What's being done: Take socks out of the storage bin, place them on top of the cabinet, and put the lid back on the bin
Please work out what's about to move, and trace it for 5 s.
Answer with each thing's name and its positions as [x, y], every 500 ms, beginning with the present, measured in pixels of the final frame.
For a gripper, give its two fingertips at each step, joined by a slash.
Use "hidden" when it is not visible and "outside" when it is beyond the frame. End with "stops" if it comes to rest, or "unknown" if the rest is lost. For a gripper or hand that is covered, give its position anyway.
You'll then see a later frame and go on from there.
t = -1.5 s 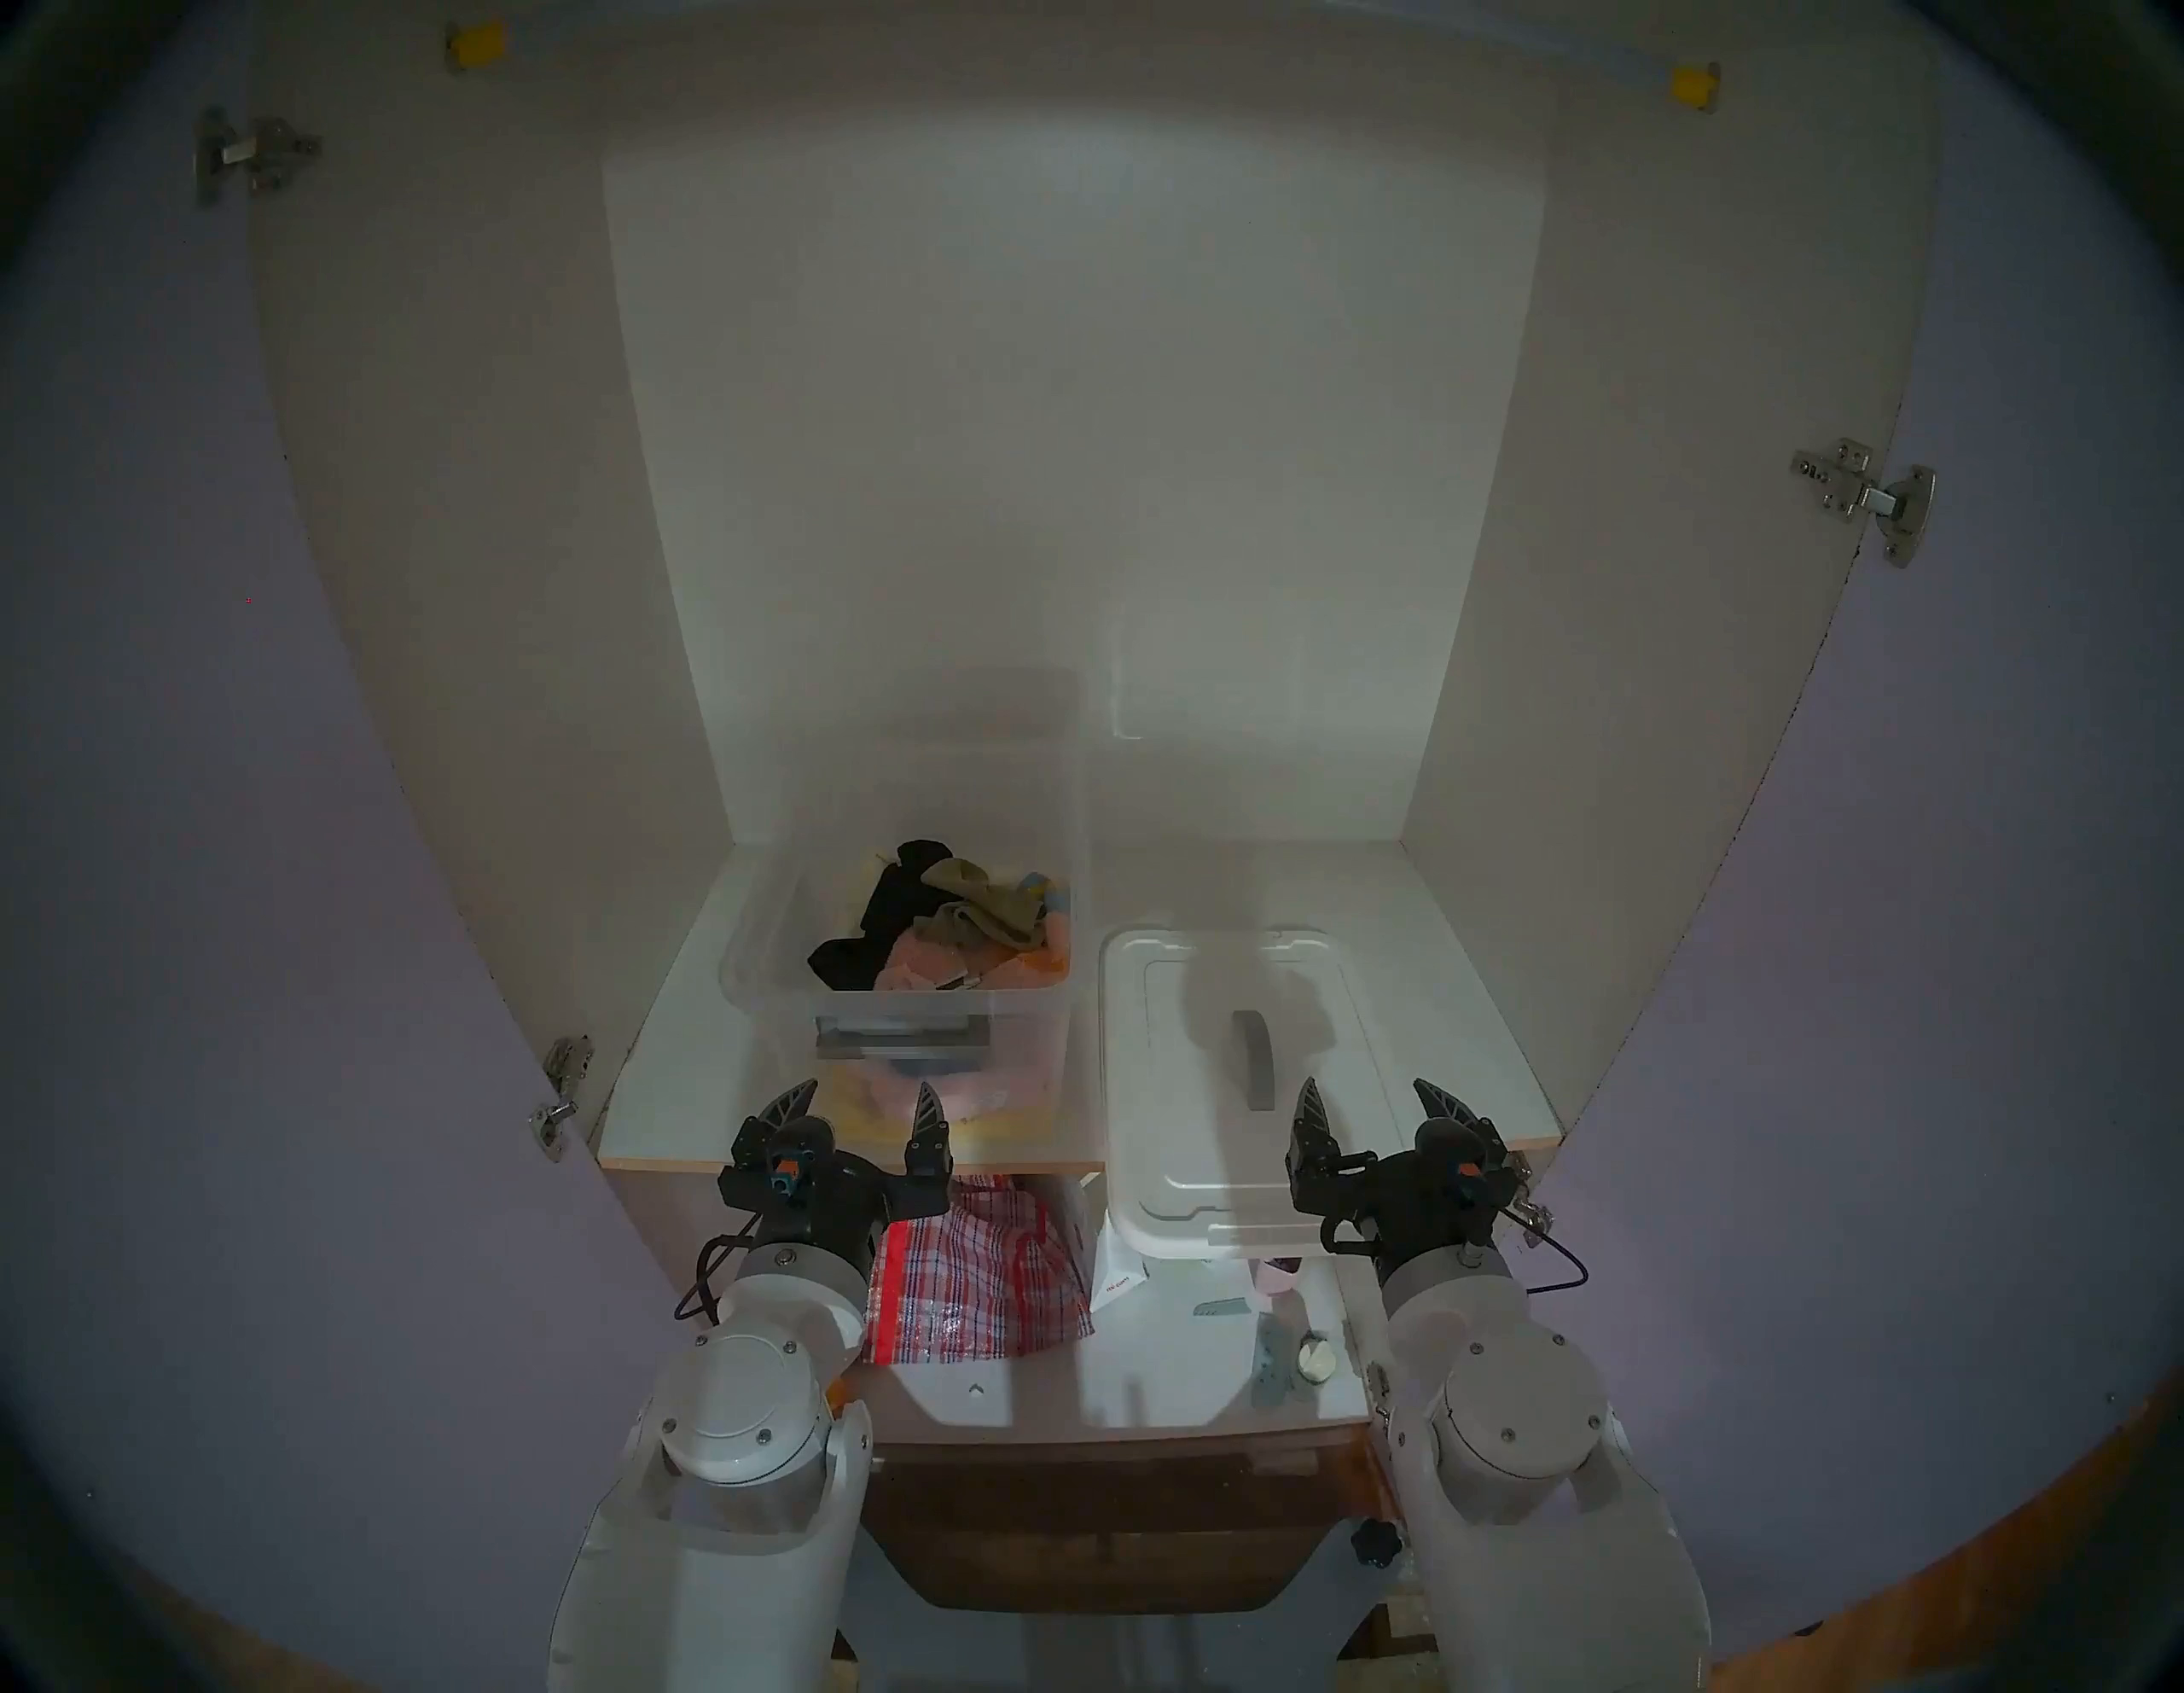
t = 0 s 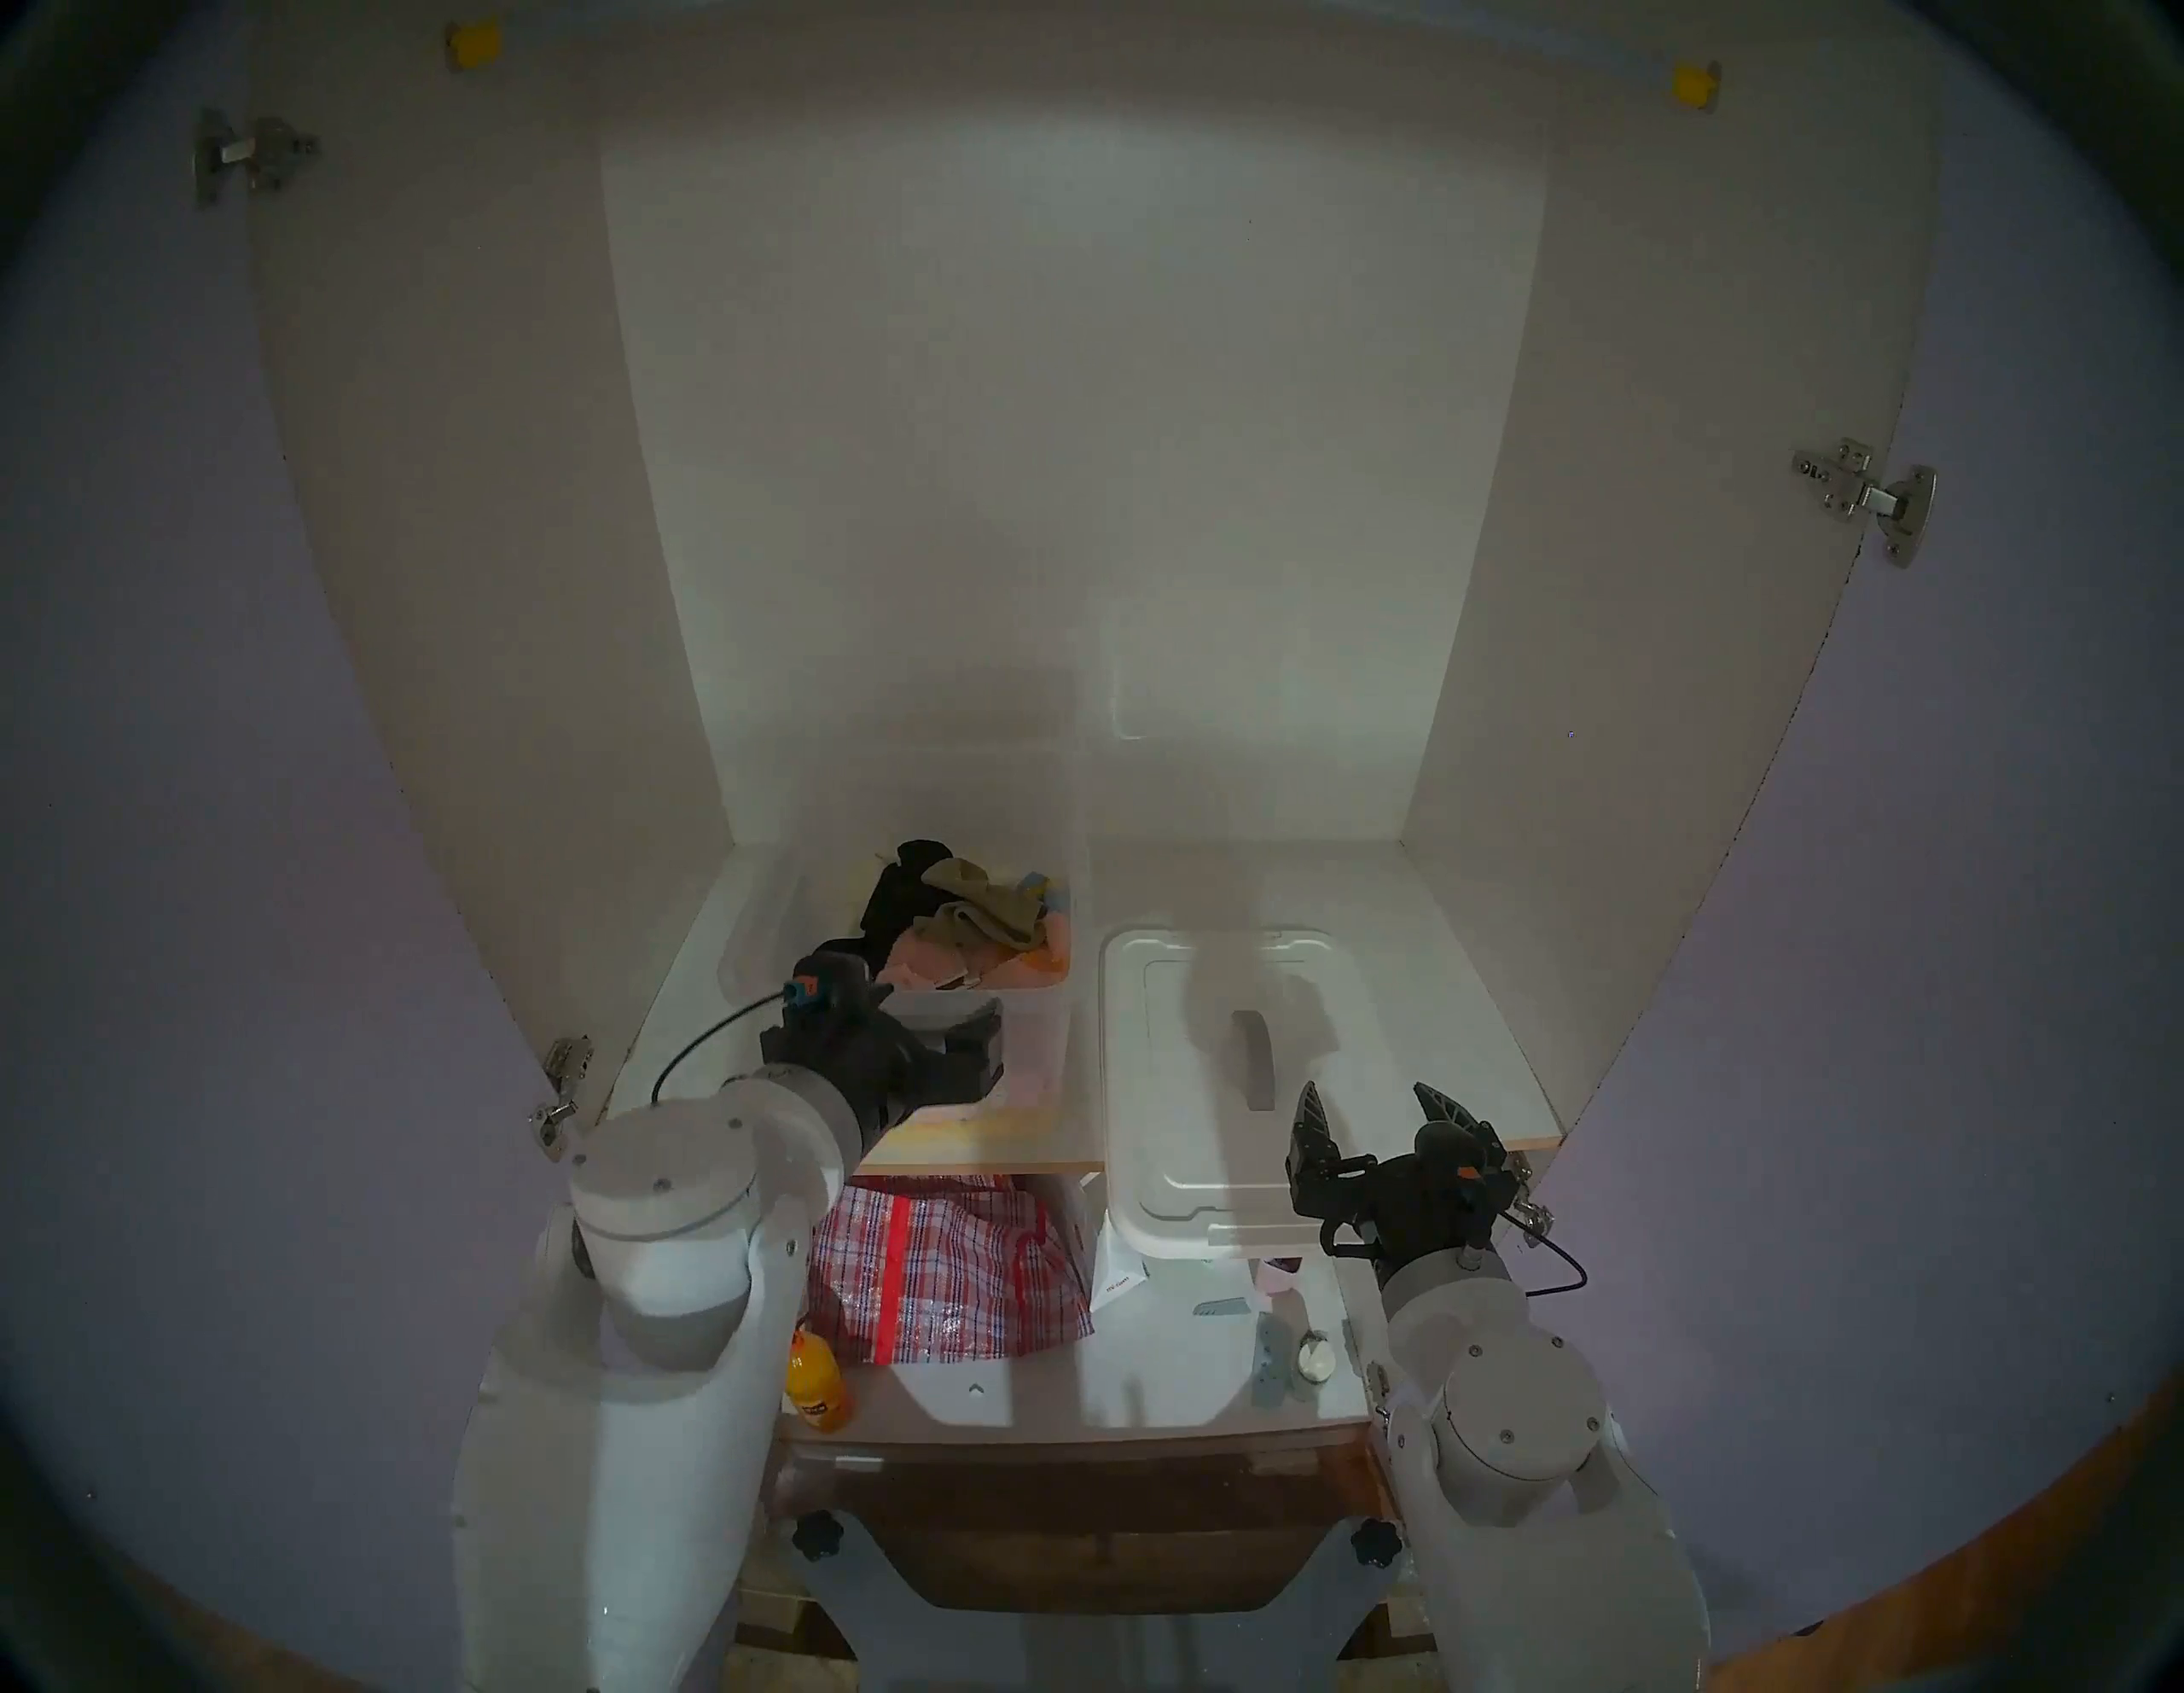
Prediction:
robot's left gripper: [891, 994]/[992, 1008] [908, 947]/[1003, 954] [933, 928]/[1020, 935] [900, 851]/[986, 862] [893, 827]/[973, 861] [890, 835]/[971, 858] [866, 874]/[942, 898] [868, 941]/[935, 977] [819, 910]/[858, 978] [886, 904]/[919, 973] [875, 955]/[893, 1023]

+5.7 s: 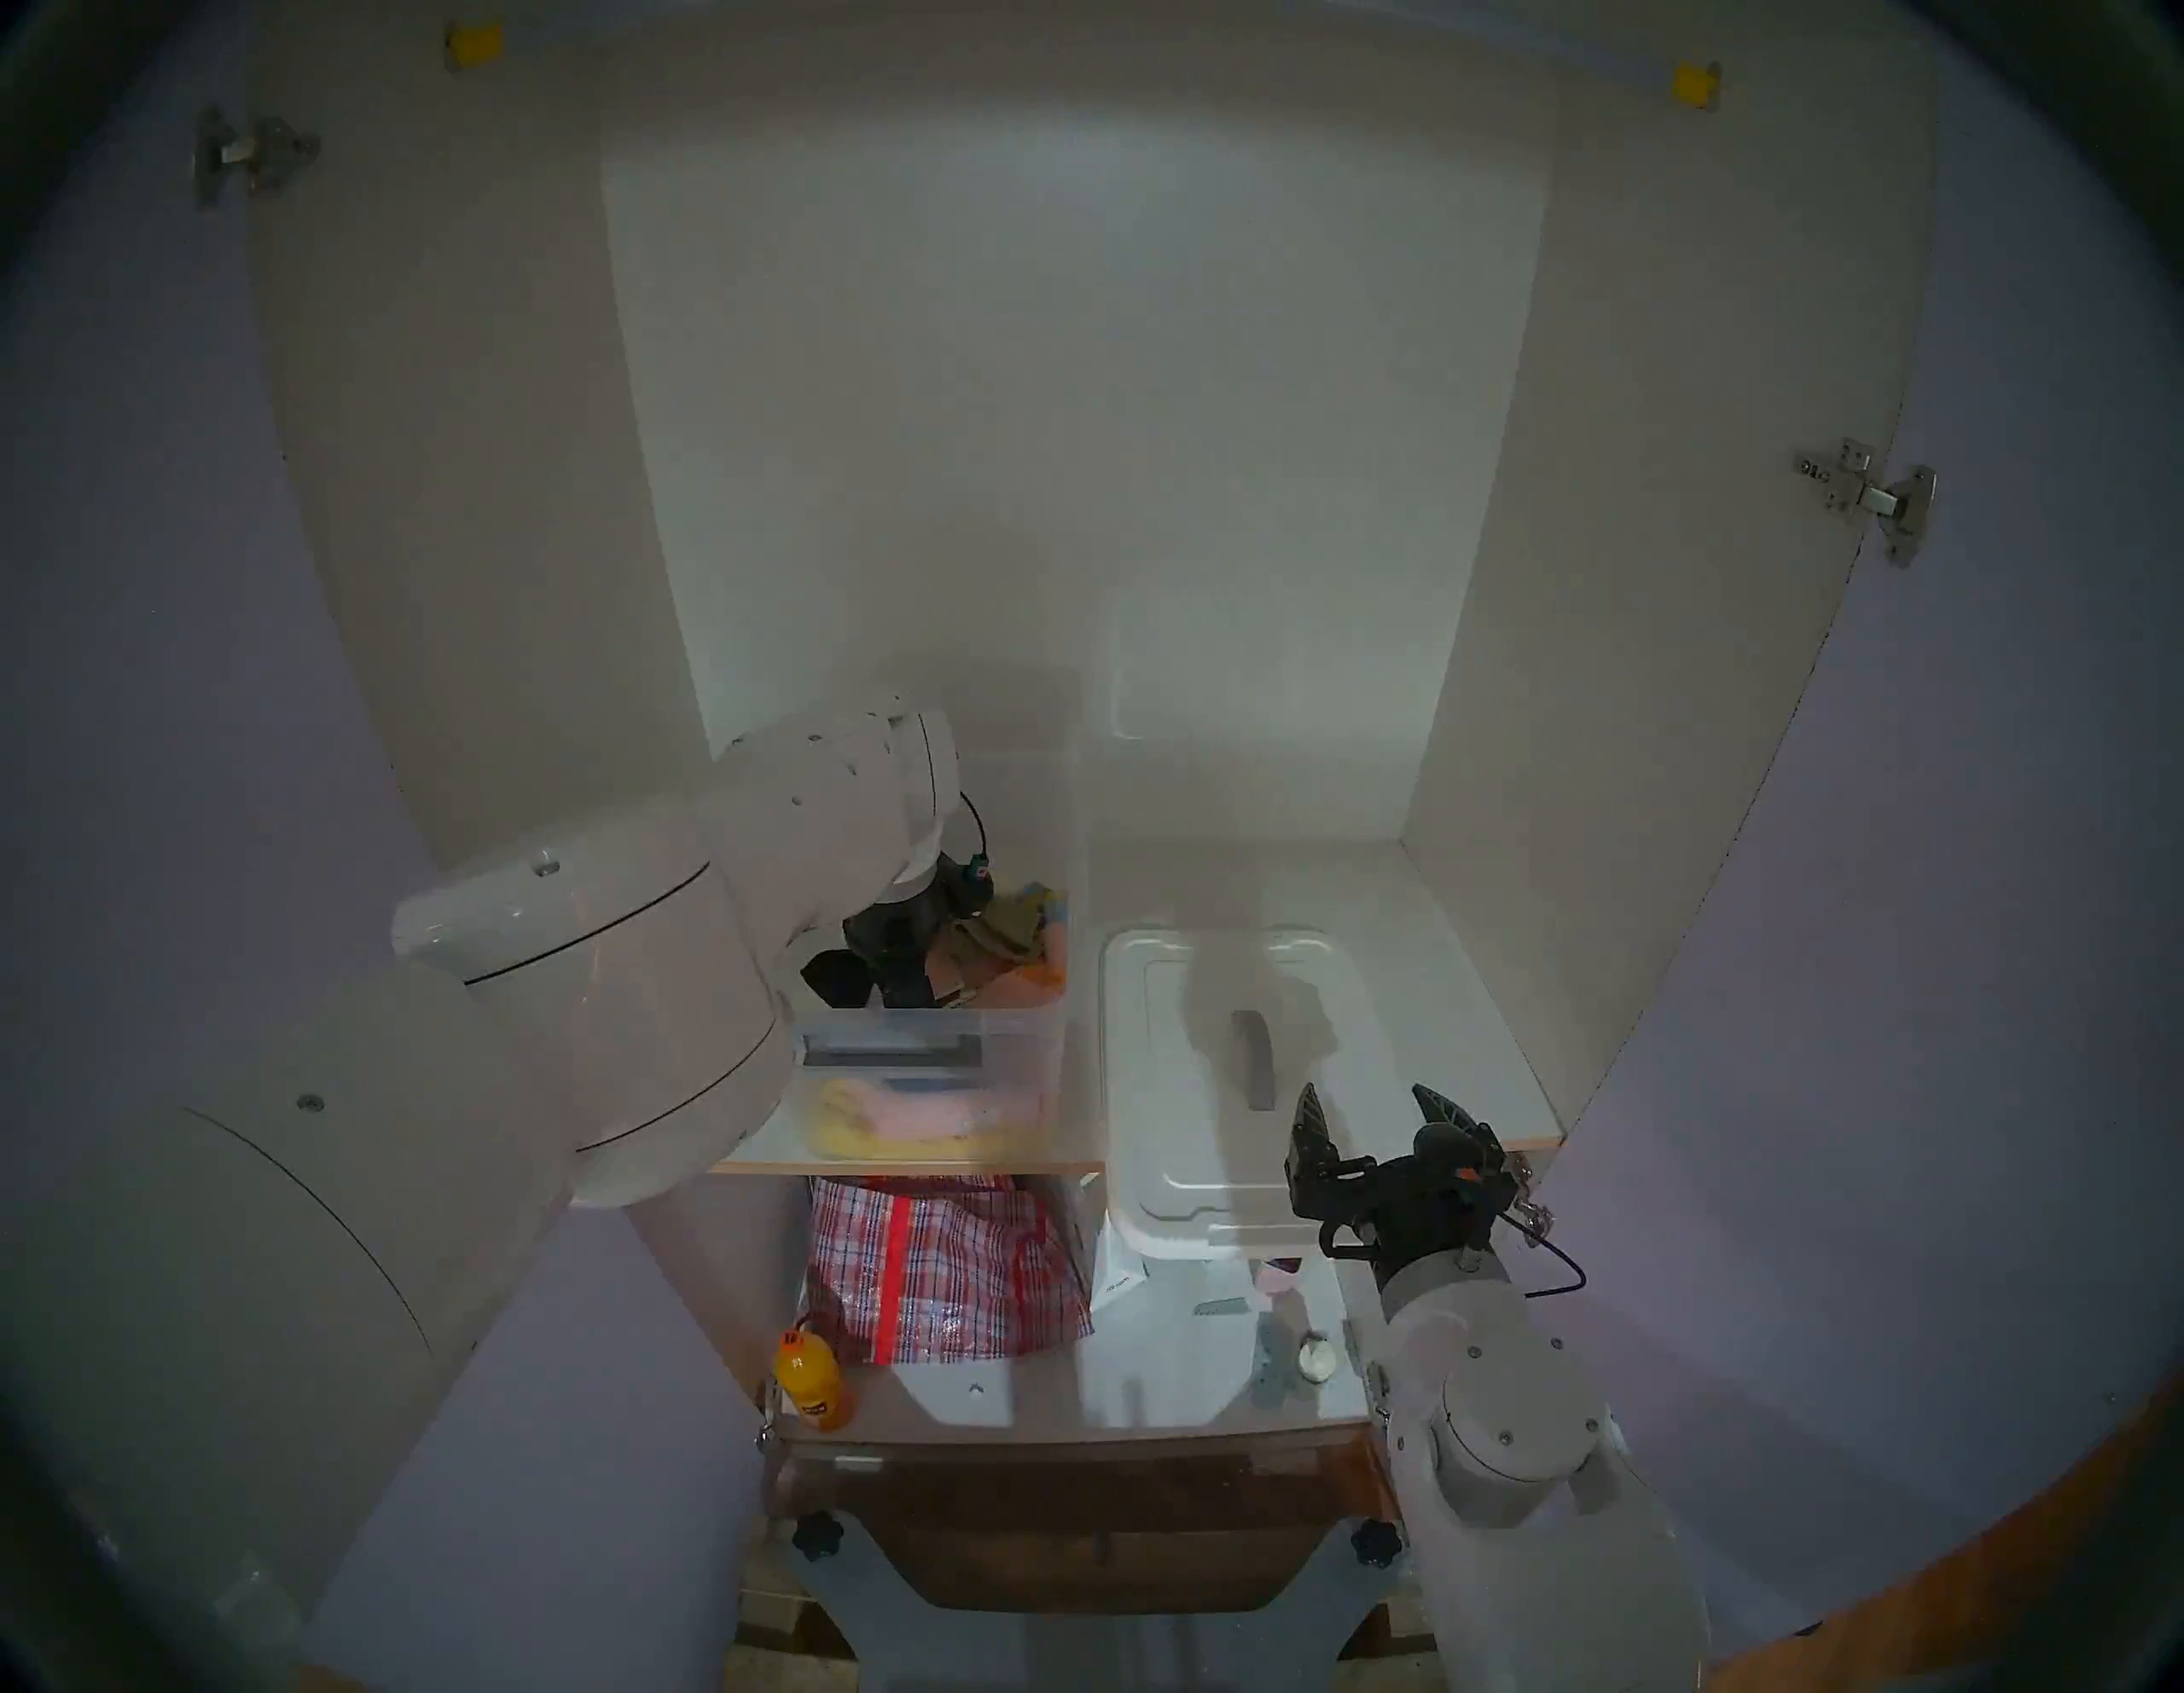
navy striped sock: hidden hidden hidden hidden [940, 988] [941, 984] [960, 946] [981, 908] [1001, 886] [1020, 864] [1040, 827]
navy striped sock: hidden hidden hidden hidden [940, 988] [941, 984] [960, 946] [980, 908] [998, 886] [1017, 864] [1036, 827]
robot's left gripper: [896, 969]/[912, 1038] [900, 976]/[911, 1048] [892, 995]/[902, 1065] [888, 1036]/[888, 1040] [922, 967]/[922, 970] [914, 988]/[915, 991] [945, 910]/[947, 912] [943, 872]/[944, 875] [954, 843]/[955, 845] [1001, 832]/[1002, 835] [1021, 776]/[1022, 779]
robot's right gripper: [1412, 1092]/[1312, 1091] [1412, 1092]/[1312, 1090] [1413, 1092]/[1312, 1090] [1412, 1092]/[1312, 1091] [1413, 1092]/[1312, 1090] [1412, 1092]/[1312, 1090] [1412, 1092]/[1312, 1091] [1413, 1092]/[1312, 1091] [1405, 1080]/[1305, 1079] [1339, 933]/[1238, 939] [1250, 915]/[1152, 928]

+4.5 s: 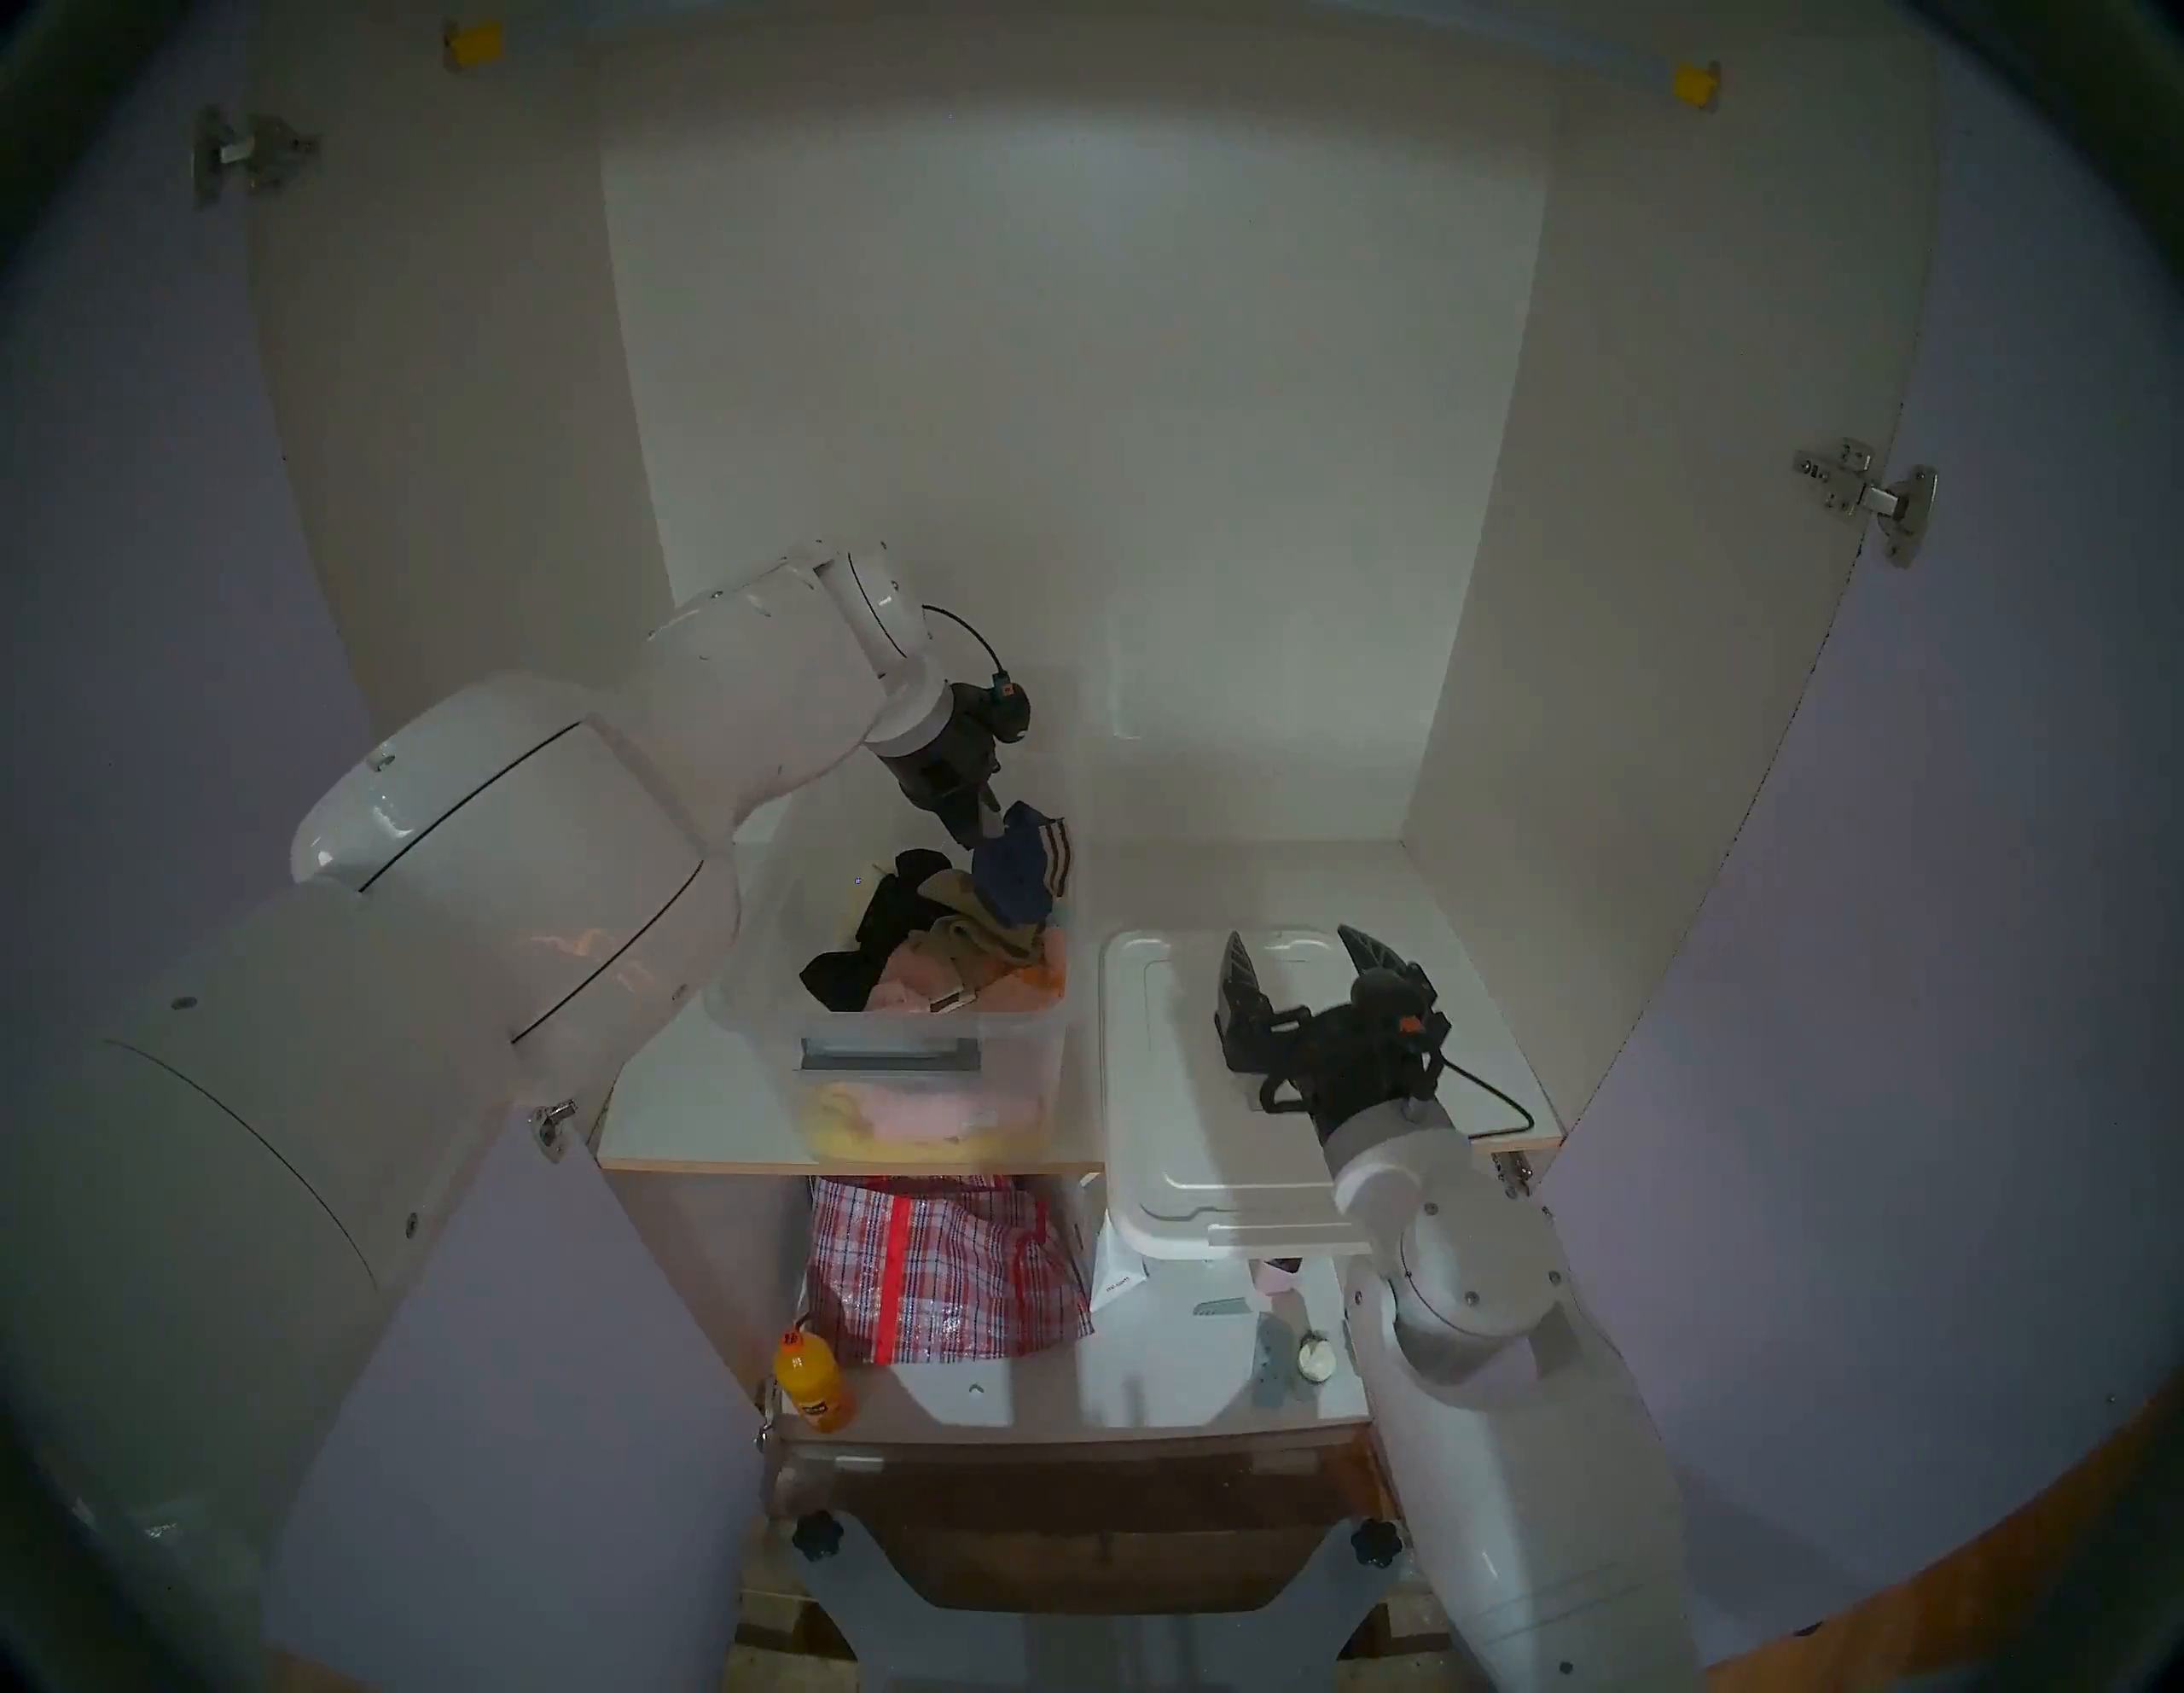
navy striped sock: [1020, 864] [1040, 827] [1048, 810] [1059, 820] [1084, 827] [1085, 828] [1074, 825] [1055, 821] [1084, 806] [1147, 786] hidden
navy striped sock: [1017, 864] [1036, 827] [1045, 810] [1056, 820] [1081, 827] [1075, 826] [1044, 821] [991, 845] [996, 827] [978, 825] [990, 806]
robot's left gripper: [1001, 832]/[1002, 835] [1021, 776]/[1022, 779] [1030, 772]/[1031, 775] [1031, 789]/[1032, 792] [1075, 789]/[1075, 792] [1067, 795]/[1067, 798] [1042, 857]/[1041, 861] [995, 853]/[995, 858] [979, 762]/[981, 766] [950, 786]/[952, 790] [964, 746]/[967, 750]
robot's right gripper: [1339, 933]/[1238, 939] [1250, 915]/[1152, 928] [1191, 894]/[1094, 911] [1167, 883]/[1071, 900] [1131, 855]/[1038, 872] [1143, 849]/[1053, 862] [1105, 818]/[1016, 827] [1061, 801]/[1049, 802] [1091, 792]/[1078, 791] [1148, 771]/[1137, 769] [1220, 772]/[1208, 769]

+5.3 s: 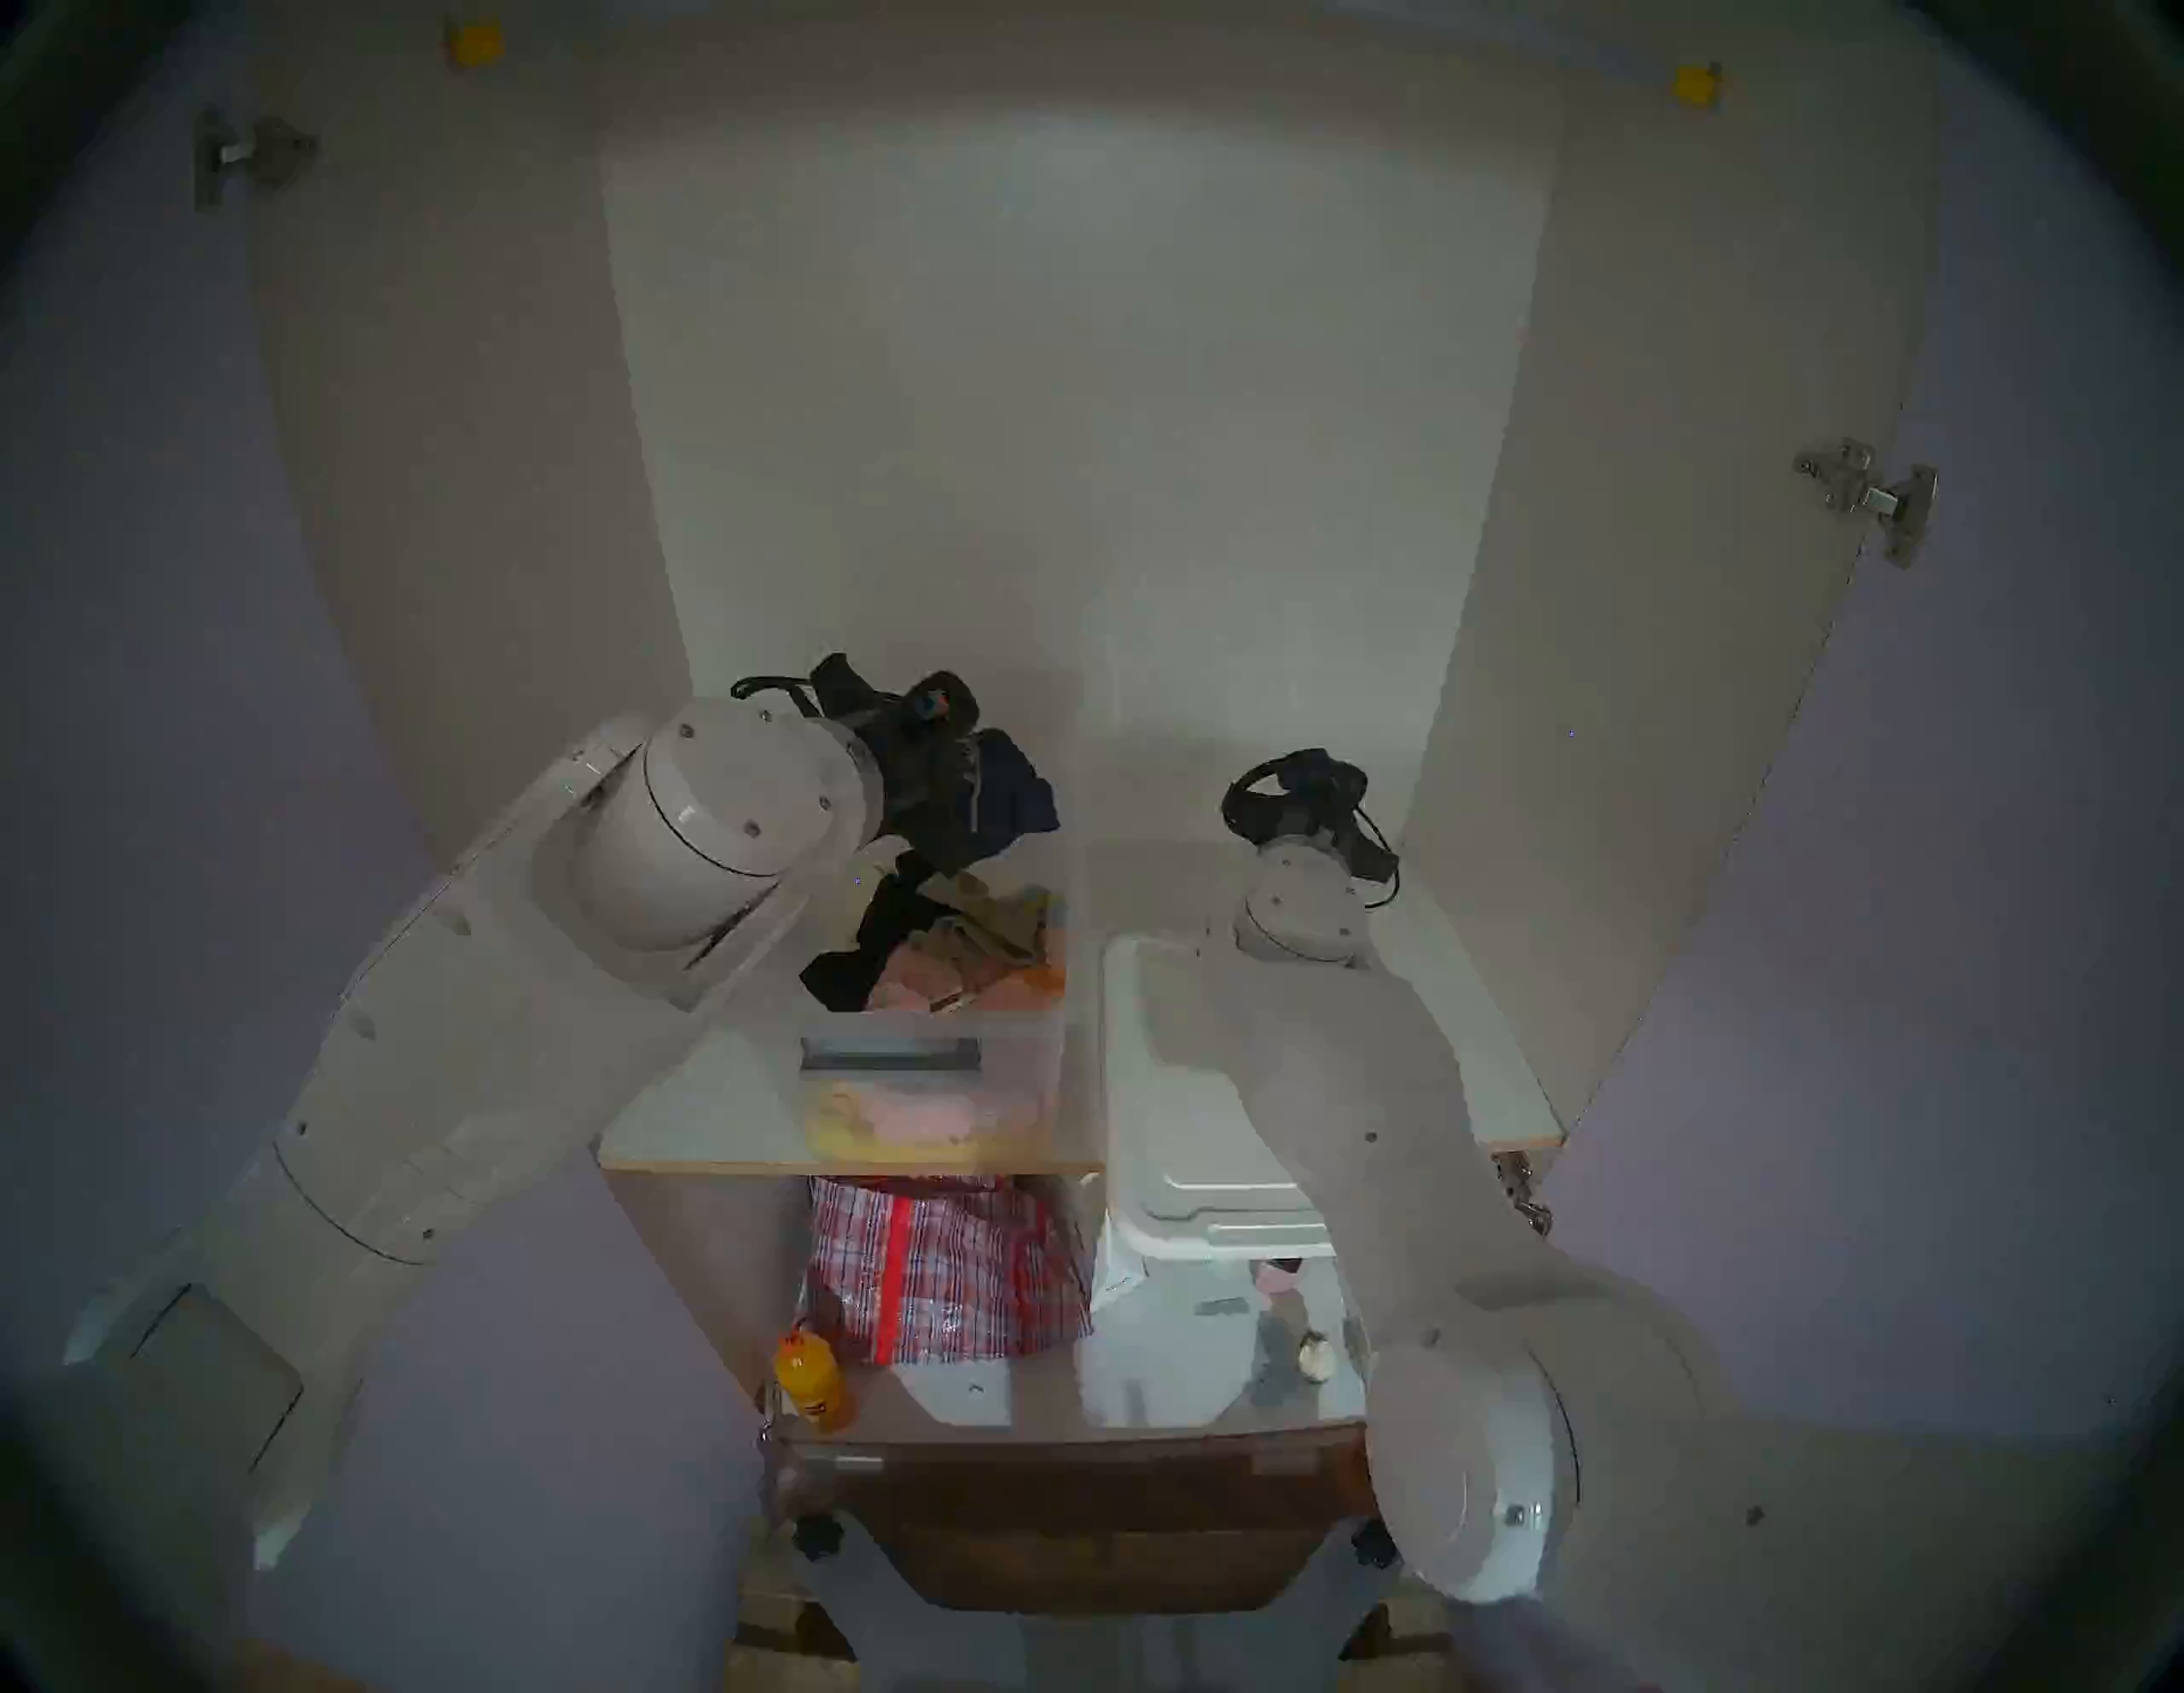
navy striped sock: hidden hidden hidden hidden hidden [1433, 1024] [1443, 1049] [1454, 1075] hidden hidden hidden
navy striped sock: [1003, 792] [1014, 799] [1020, 806] [1022, 821] [1023, 837] [1024, 853] [1024, 855] [1028, 853] [1033, 836] [1031, 811] [1025, 788]
robot's left gripper: [972, 737]/[974, 741] [980, 744]/[983, 747] [989, 749]/[992, 753] [998, 767]/[1001, 771] [999, 788]/[1001, 792] [999, 795]/[1001, 799] [997, 799]/[1000, 803] [999, 799]/[1002, 803] [999, 782]/[1002, 785] [1000, 756]/[1003, 759] [989, 735]/[992, 738]
robot's right gripper: [1330, 786]/[1319, 781] [1445, 811]/[1437, 804] [1536, 879]/[1531, 868] [1519, 929]/[1514, 913] [1446, 997]/[1439, 989] [1425, 1020]/[1419, 1011] [1458, 1031]/[1413, 966] [1401, 941]/[1344, 889] [1267, 855]/[1198, 830] [1236, 791]/[1161, 781] [1210, 774]/[1129, 783]

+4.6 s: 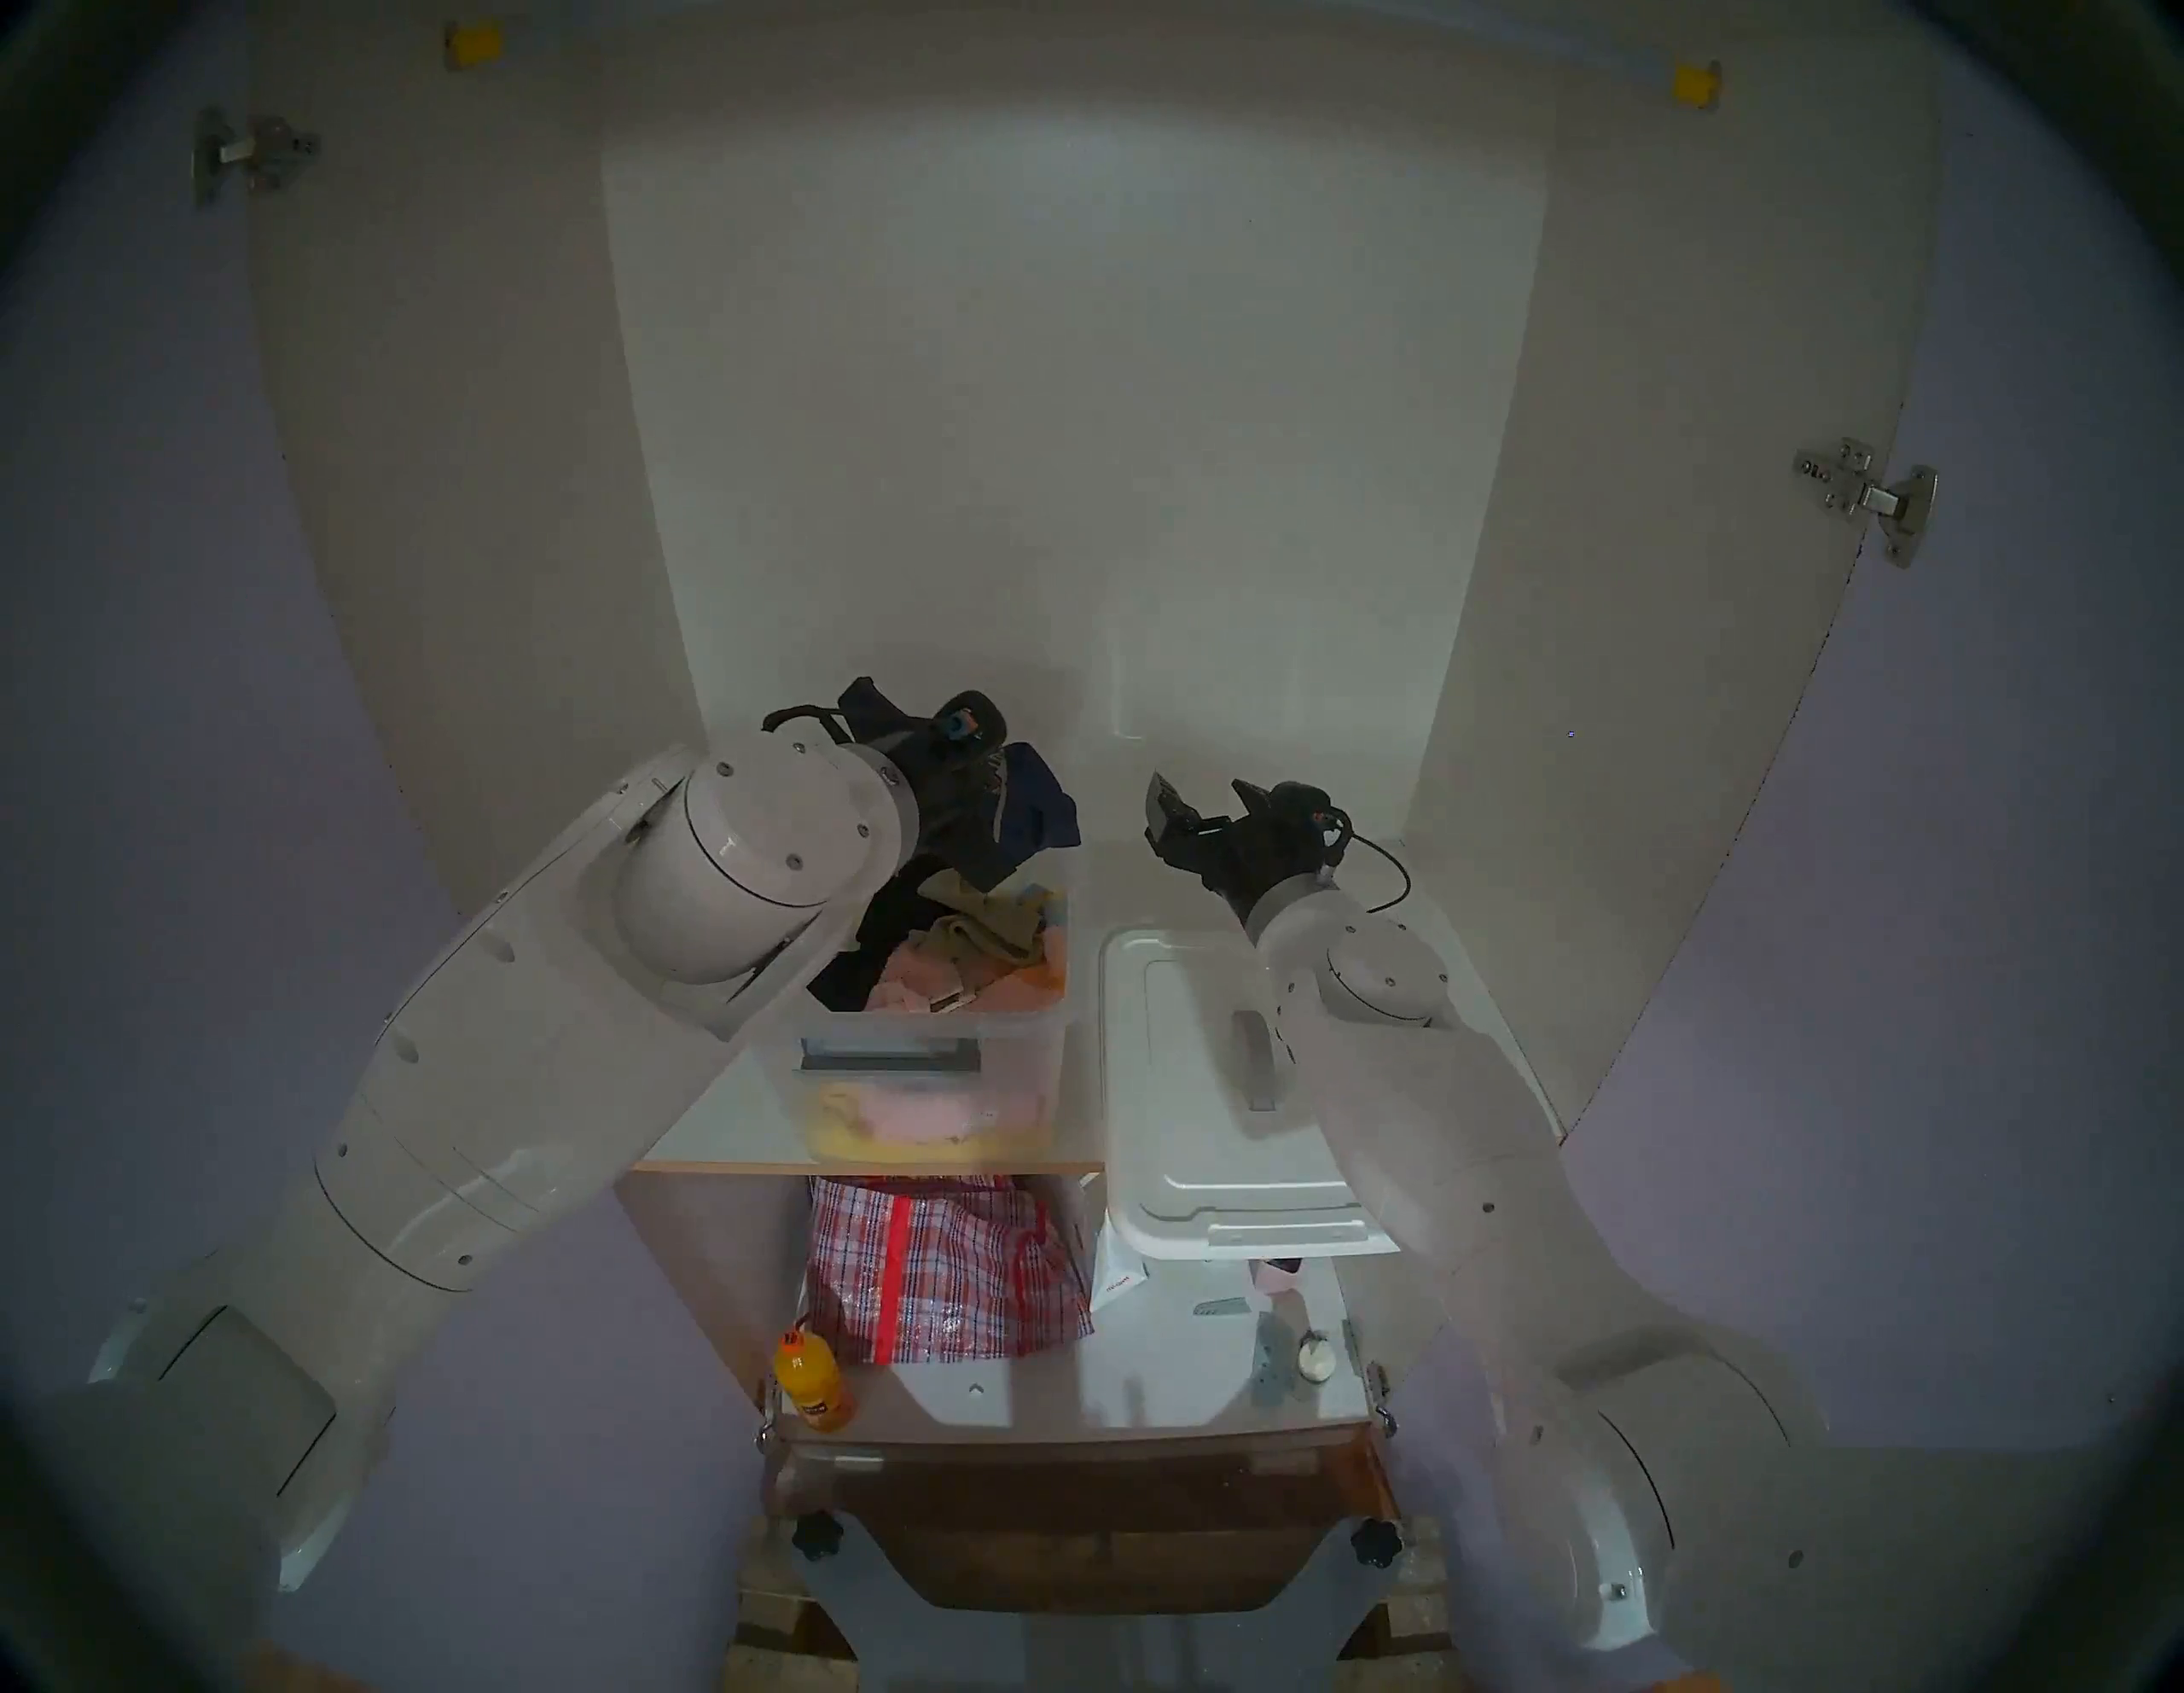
navy striped sock: [1031, 806] [1024, 784] [1026, 774] [1040, 779] [1053, 783] [1061, 785] [1053, 781] [1044, 777] [1053, 784] [1071, 780] hidden
robot's right gripper: [1231, 783]/[1155, 777] [1217, 790]/[1134, 803] [1183, 880]/[1098, 887] [1150, 845]/[1064, 851] [1105, 814]/[1017, 821] [1092, 787]/[1089, 787] [1160, 790]/[1086, 800] [1141, 815]/[1055, 832] [1079, 789]/[1037, 795] [1118, 765]/[1114, 765] [1182, 753]/[1179, 753]

